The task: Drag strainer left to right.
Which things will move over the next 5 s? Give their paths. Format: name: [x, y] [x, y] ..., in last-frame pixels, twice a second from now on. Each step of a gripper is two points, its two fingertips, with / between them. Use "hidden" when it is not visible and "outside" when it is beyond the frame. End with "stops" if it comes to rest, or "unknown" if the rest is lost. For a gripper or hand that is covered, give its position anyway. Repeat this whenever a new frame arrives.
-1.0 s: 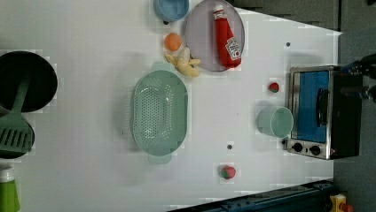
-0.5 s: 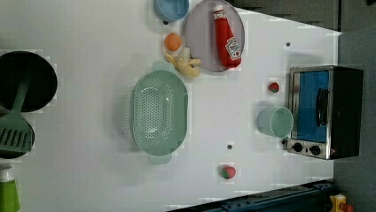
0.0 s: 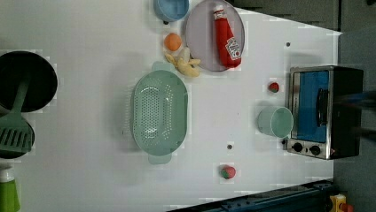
green oval strainer: [158, 112] [158, 112] [158, 112] [158, 112] [158, 112] [162, 112] [178, 113] [198, 112] [217, 110] [233, 109] [248, 110]
black robot gripper: [335, 101]/[347, 131] [200, 123]/[223, 148] [173, 112]/[187, 142] [168, 109]/[179, 138] [163, 106]/[170, 134] [169, 97]/[173, 124] [185, 100]/[187, 126] [205, 100]/[206, 125] [223, 98]/[224, 122] [237, 98]/[237, 122] [249, 101]/[250, 124]

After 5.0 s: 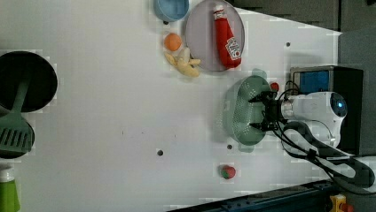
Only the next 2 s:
black robot gripper: [248, 101]/[250, 124] [255, 100]/[257, 123] [280, 89]/[287, 114] outside outside

